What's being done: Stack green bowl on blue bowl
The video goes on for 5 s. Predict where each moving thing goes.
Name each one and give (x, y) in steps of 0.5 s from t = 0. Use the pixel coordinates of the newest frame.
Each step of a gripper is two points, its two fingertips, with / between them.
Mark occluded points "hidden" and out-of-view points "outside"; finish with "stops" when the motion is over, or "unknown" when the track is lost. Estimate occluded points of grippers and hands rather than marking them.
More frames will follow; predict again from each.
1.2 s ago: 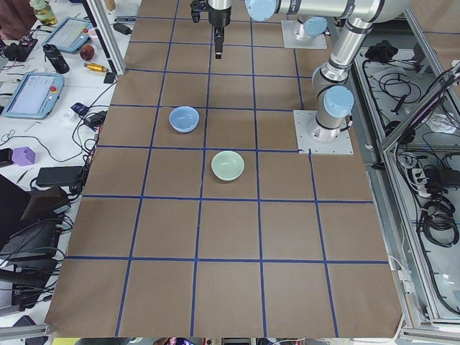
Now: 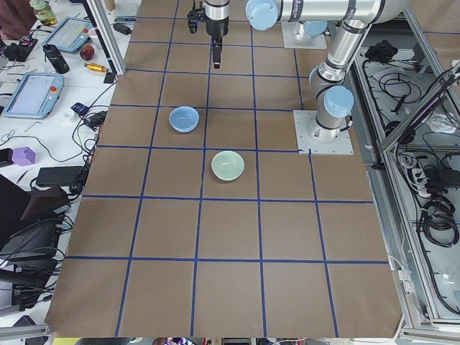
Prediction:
pale green bowl: (227, 165) (227, 165) (227, 165) (227, 165) (227, 165) (227, 165) (227, 165) (227, 165) (218, 152) (204, 132) (192, 115)
black robot gripper: (216, 68)/(216, 63) (215, 81)/(215, 76) (217, 116)/(216, 110) (219, 156)/(219, 149) (220, 176)/(221, 168) (222, 189)/(223, 180) (223, 188)/(224, 182) (225, 185)/(225, 181) (216, 170)/(216, 167) (201, 149)/(201, 146) (189, 131)/(189, 128)

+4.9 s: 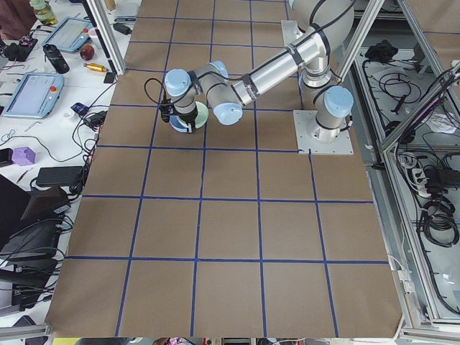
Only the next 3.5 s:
pale green bowl: (193, 115) (187, 112) (183, 110) (183, 113) (183, 116) stops
black robot gripper: (190, 132)/(190, 129) (186, 129)/(185, 126) (182, 126)/(181, 123) (182, 122)/(182, 117) (183, 117)/(182, 111) (192, 101)/(192, 95) (206, 77)/(206, 72) (217, 58)/(217, 53)

